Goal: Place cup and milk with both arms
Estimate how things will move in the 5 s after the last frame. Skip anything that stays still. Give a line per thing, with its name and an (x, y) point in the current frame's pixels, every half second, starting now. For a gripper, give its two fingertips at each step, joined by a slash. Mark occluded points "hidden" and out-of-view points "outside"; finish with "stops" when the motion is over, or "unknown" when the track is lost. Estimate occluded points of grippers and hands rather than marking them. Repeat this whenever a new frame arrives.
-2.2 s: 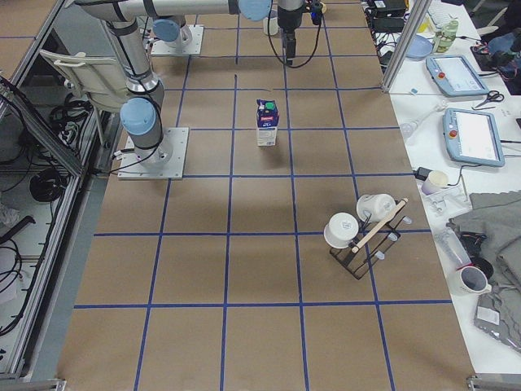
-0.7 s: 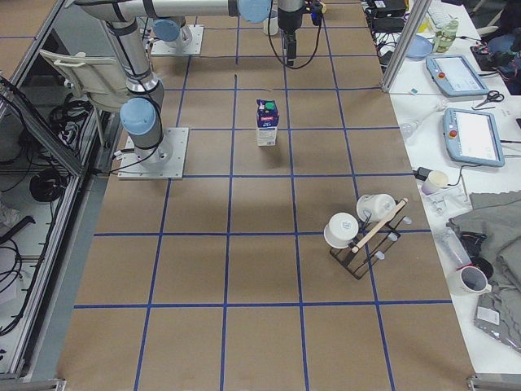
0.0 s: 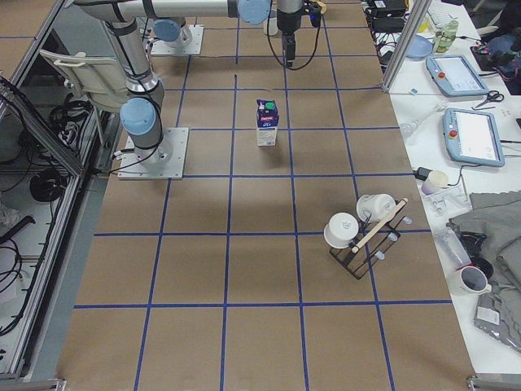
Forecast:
white cup: (271, 25) (271, 25) (271, 25) (271, 25) (271, 25) (271, 25) (276, 27) (288, 32) (283, 45) (272, 61) (265, 72)
robot's left gripper: outside outside outside outside/(275, 4) (272, 8)/(271, 15) (270, 13)/(269, 19) (272, 19)/(272, 20) (284, 24)/(284, 24) (284, 38)/(284, 39) (267, 56)/(267, 56) (262, 63)/(262, 64)

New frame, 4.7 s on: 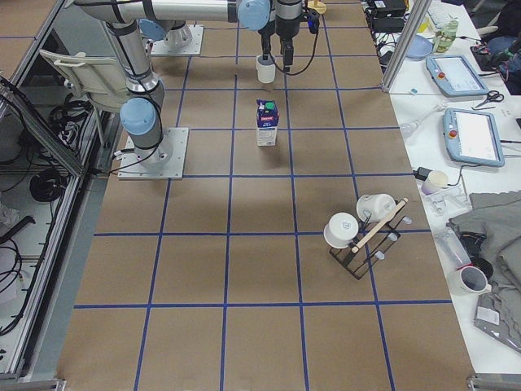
blue and white milk carton: (267, 123) (267, 123) (267, 123) (267, 123) (267, 123) (267, 112) (266, 98) (266, 89) stops
robot's left gripper: (263, 60)/(263, 60) (261, 66)/(261, 67) (264, 63)/(265, 67) (279, 25)/(282, 35) outside outside stops
robot's right gripper: (284, 56)/(286, 72) (284, 60)/(287, 76) (275, 86)/(278, 103) (267, 100)/(270, 116) (264, 108)/(266, 118) (268, 106)/(269, 114) (270, 87)/(271, 94) (263, 71)/(263, 78) (263, 70)/(263, 77) (265, 69)/(264, 79) (277, 50)/(276, 65)

